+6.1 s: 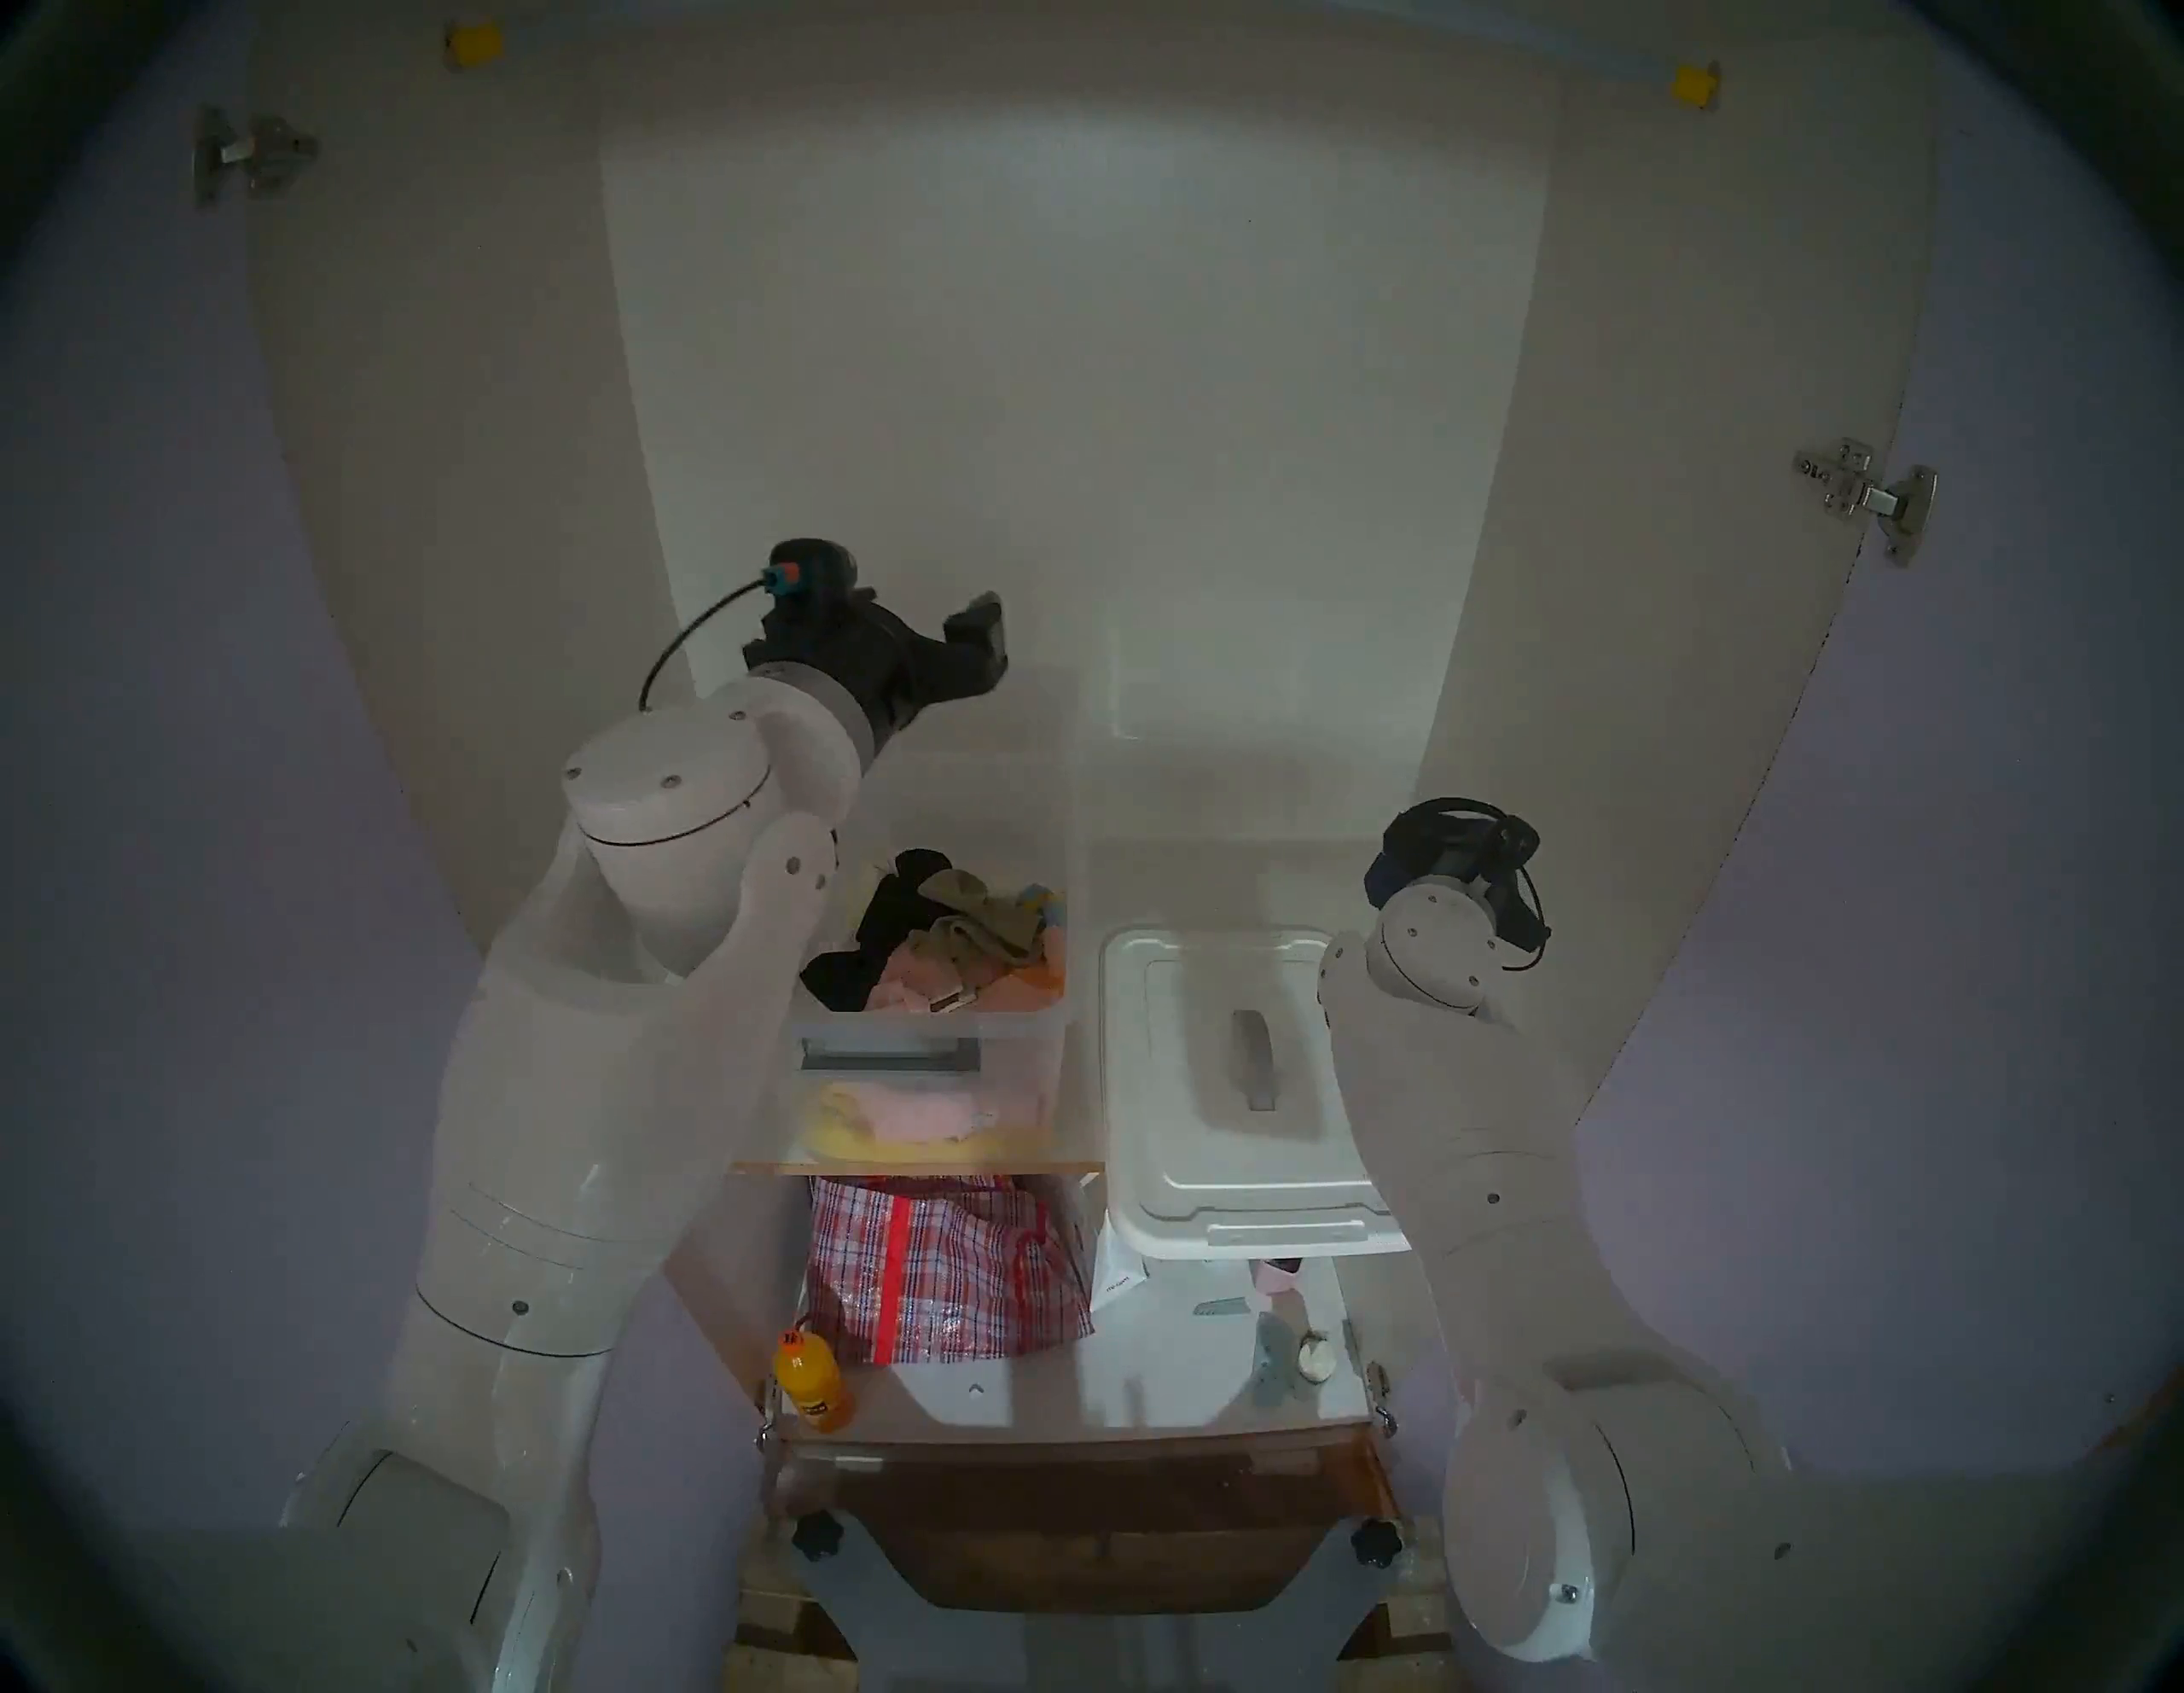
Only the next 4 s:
robot's right gripper: [1495, 842]/[1493, 840] [1523, 909]/[1521, 906] [1500, 925]/[1498, 923] [1522, 980]/[1475, 907] [1382, 951]/[1316, 900] [1347, 1015]/[1271, 982] [1313, 1035]/[1236, 1014] [1296, 1056]/[1221, 1044] [1303, 1057]/[1229, 1047]

